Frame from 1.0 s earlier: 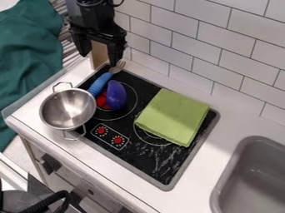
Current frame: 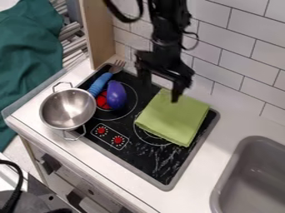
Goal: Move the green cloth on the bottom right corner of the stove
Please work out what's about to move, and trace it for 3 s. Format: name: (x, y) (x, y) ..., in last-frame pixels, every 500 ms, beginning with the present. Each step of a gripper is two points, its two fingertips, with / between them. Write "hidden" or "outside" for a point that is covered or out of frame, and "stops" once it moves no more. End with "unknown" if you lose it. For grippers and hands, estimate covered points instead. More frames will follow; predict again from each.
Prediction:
green cloth: (173, 117) (173, 117) (172, 119) (155, 138) (138, 154) (140, 152) (140, 152)
black robot gripper: (146, 89)/(174, 102) (155, 104)/(183, 115) (155, 109)/(182, 121) (138, 125)/(164, 140) (120, 139)/(146, 158) (141, 102)/(167, 118) (146, 92)/(175, 106)

